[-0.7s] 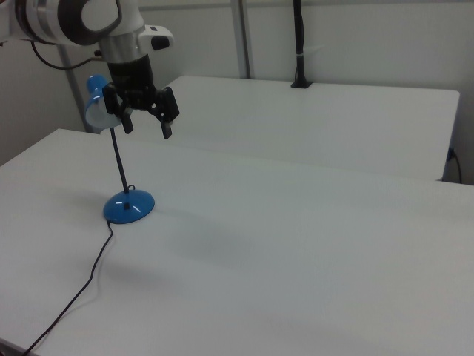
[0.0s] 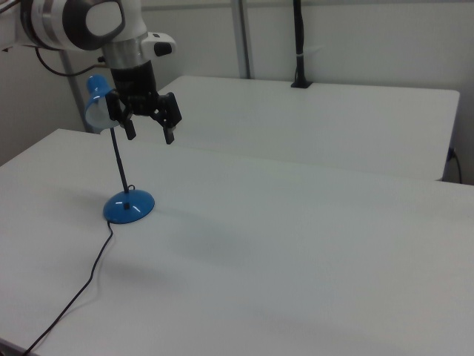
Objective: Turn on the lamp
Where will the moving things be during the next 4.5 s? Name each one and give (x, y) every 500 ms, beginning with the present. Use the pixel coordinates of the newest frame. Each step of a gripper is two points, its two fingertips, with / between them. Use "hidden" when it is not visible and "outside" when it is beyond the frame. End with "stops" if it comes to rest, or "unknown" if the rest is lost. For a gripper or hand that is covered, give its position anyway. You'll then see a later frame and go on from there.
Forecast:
gripper: (169, 143)/(134, 139) (170, 144)/(133, 142) (159, 159)/(122, 161) (121, 190)/(120, 190) (125, 199)/(125, 199) (129, 203)/(129, 202) (128, 202)/(128, 202) (126, 205)/(125, 204) (126, 204)/(125, 204) (116, 210)/(116, 210)

